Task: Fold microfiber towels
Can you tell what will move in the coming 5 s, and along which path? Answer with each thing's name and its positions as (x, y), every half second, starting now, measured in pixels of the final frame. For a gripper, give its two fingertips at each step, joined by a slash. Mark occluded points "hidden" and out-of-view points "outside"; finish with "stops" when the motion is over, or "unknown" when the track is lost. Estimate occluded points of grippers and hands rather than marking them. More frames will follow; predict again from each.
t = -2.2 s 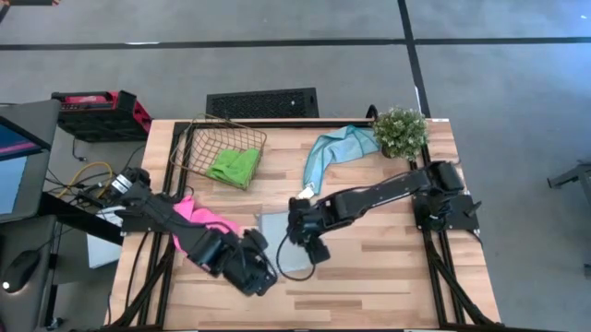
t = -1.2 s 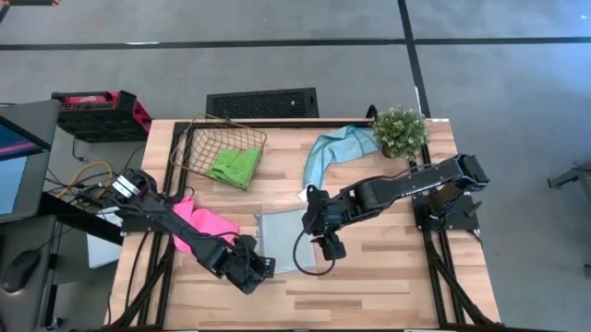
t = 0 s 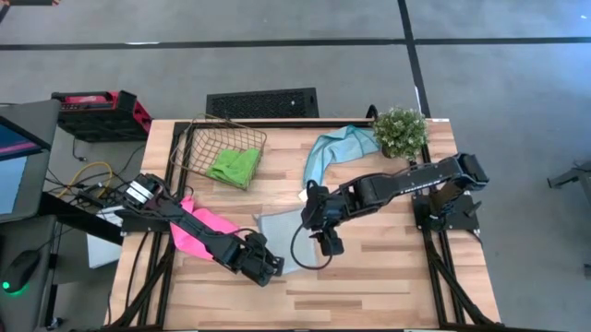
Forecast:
light gray towel: (287, 242) (287, 234) (270, 220) (257, 191) (245, 156) (244, 152) (239, 161) (235, 163) stops
robot's left gripper: (267, 263)/(270, 264) (264, 250)/(265, 250) (248, 211)/(248, 211) (239, 178)/(239, 178) (229, 134)/(229, 134) (222, 146)/(222, 146) (208, 165)/(209, 165) (214, 164)/(218, 167) (217, 150)/(225, 155) (231, 158)/(238, 164) (233, 152)/(240, 158)
robot's right gripper: (310, 237)/(307, 221) (318, 226)/(315, 209) (319, 214)/(316, 198) (313, 200)/(313, 185) (309, 193)/(310, 177) stops

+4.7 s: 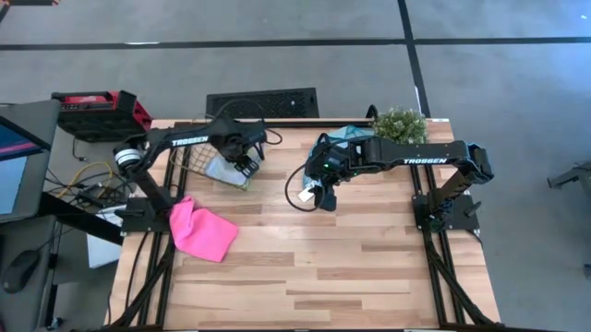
light gray towel: (233, 163) (233, 163) (234, 163) (235, 160) (240, 150) (244, 145) stops
pink towel: (201, 230) (201, 230) (201, 230) (201, 230) (201, 230) (201, 230) (201, 230) (201, 230) (212, 229) (232, 221) (235, 221)
wire basket: (220, 152) (220, 152) (220, 152) (222, 150) (223, 144) stops
green towel: (234, 167) (234, 167) (234, 167) (235, 164) (237, 155) stops
robot's left gripper: (234, 159)/(240, 165) (230, 142)/(236, 148) (219, 192)/(226, 198) (228, 192)/(235, 196) (228, 173)/(236, 178) (230, 198)/(236, 203) (211, 233)/(219, 237) (213, 237)/(221, 241) (230, 238)/(238, 243) (258, 235)/(264, 240) (248, 224)/(254, 229)
robot's right gripper: (309, 192)/(310, 177) (309, 192)/(311, 177) (309, 192)/(311, 177) (309, 192)/(311, 177) (309, 191)/(310, 176) (314, 190)/(315, 175) (315, 190)/(315, 175) (315, 196)/(315, 180) (314, 197)/(314, 182) (314, 201)/(314, 185) (305, 230)/(297, 216)

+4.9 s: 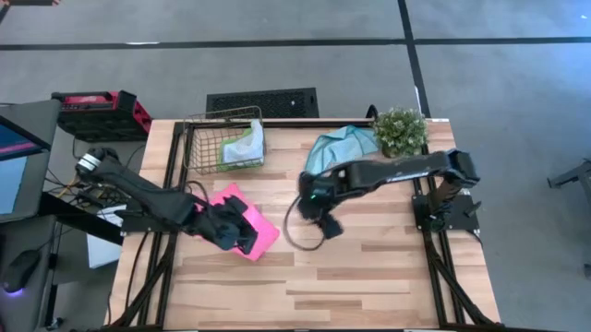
pink towel: (235, 221) (235, 221) (235, 221) (235, 221) (235, 221) (235, 221) (235, 221) (235, 221) (237, 221) (249, 219) (261, 217)
robot's right gripper: (310, 224)/(303, 210) (291, 242)/(282, 230) (282, 238)/(273, 226) (276, 233)/(270, 223) (277, 235)/(274, 231) (277, 230)/(273, 226) (278, 234)/(275, 230) (278, 235)/(274, 231) (279, 234)/(279, 233) (288, 219)/(288, 219) (293, 211)/(293, 211)

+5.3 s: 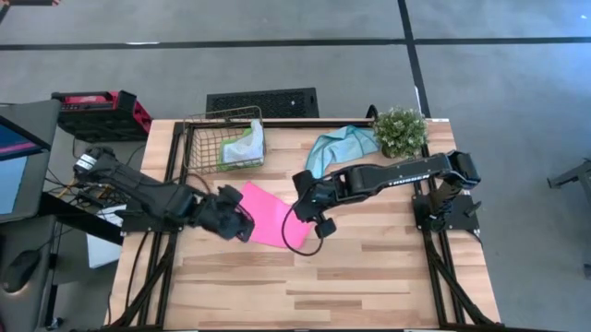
robot's left gripper: (245, 216)/(252, 221) (229, 199)/(237, 203) (244, 185)/(250, 189) (243, 187)/(249, 191) (242, 186)/(248, 191) (246, 190)/(251, 196) (251, 195)/(251, 195) (256, 205)/(256, 205) (259, 213)/(259, 213) (259, 214)/(259, 214) (256, 205)/(256, 205)
robot's right gripper: (297, 210)/(297, 210) (307, 205)/(307, 205) (308, 206)/(308, 205) (307, 203)/(307, 202) (307, 202)/(307, 202) (309, 202)/(309, 202) (314, 201)/(313, 200) (305, 214)/(304, 208) (280, 219)/(277, 206) (280, 224)/(277, 211) (291, 234)/(289, 225)

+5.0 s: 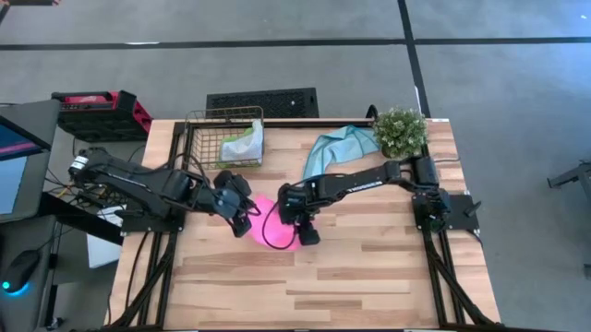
pink towel: (269, 222) (268, 222) (272, 215) (281, 196) (294, 182) (286, 207) (278, 232) (276, 239) stops
robot's left gripper: (256, 205)/(256, 205) (250, 201)/(250, 201) (248, 201)/(248, 201) (254, 177)/(254, 177) (265, 168)/(265, 168) (254, 213)/(254, 213) (247, 248)/(247, 248) (244, 261)/(244, 261) (241, 249)/(241, 249) (238, 238)/(238, 239) (236, 232)/(243, 237)
robot's right gripper: (293, 234)/(291, 226) (298, 234)/(297, 229) (309, 220)/(309, 219) (323, 185)/(323, 184) (340, 165)/(340, 165) (338, 212)/(338, 212) (331, 243)/(331, 243) (325, 244)/(325, 244) (318, 227)/(318, 227) (316, 225)/(316, 222) (317, 226)/(316, 216)

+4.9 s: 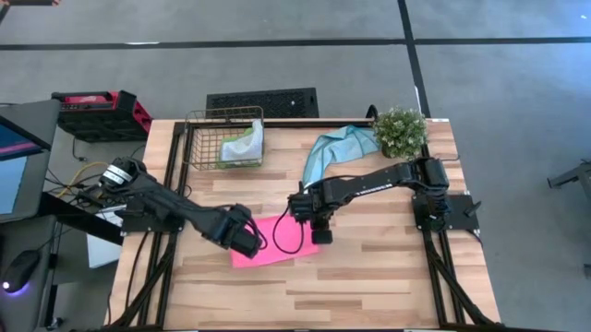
pink towel: (274, 239) (274, 239) (274, 239) (274, 239) (278, 238) (284, 237) (290, 236) (294, 236) stops
robot's left gripper: (236, 232)/(242, 235) (239, 259)/(242, 269) (235, 260)/(238, 269) (235, 257)/(236, 267) (233, 254)/(234, 264) (231, 255)/(232, 256) (258, 242)/(258, 242) (295, 229)/(295, 229) (307, 232)/(307, 233) (308, 229)/(306, 237) (278, 227)/(279, 237)
robot's right gripper: (315, 225)/(315, 217) (328, 231)/(327, 220) (327, 232)/(327, 221) (318, 224)/(316, 214) (318, 221)/(317, 210) (321, 219)/(320, 209) (323, 214)/(323, 203) (331, 208)/(330, 197) stops

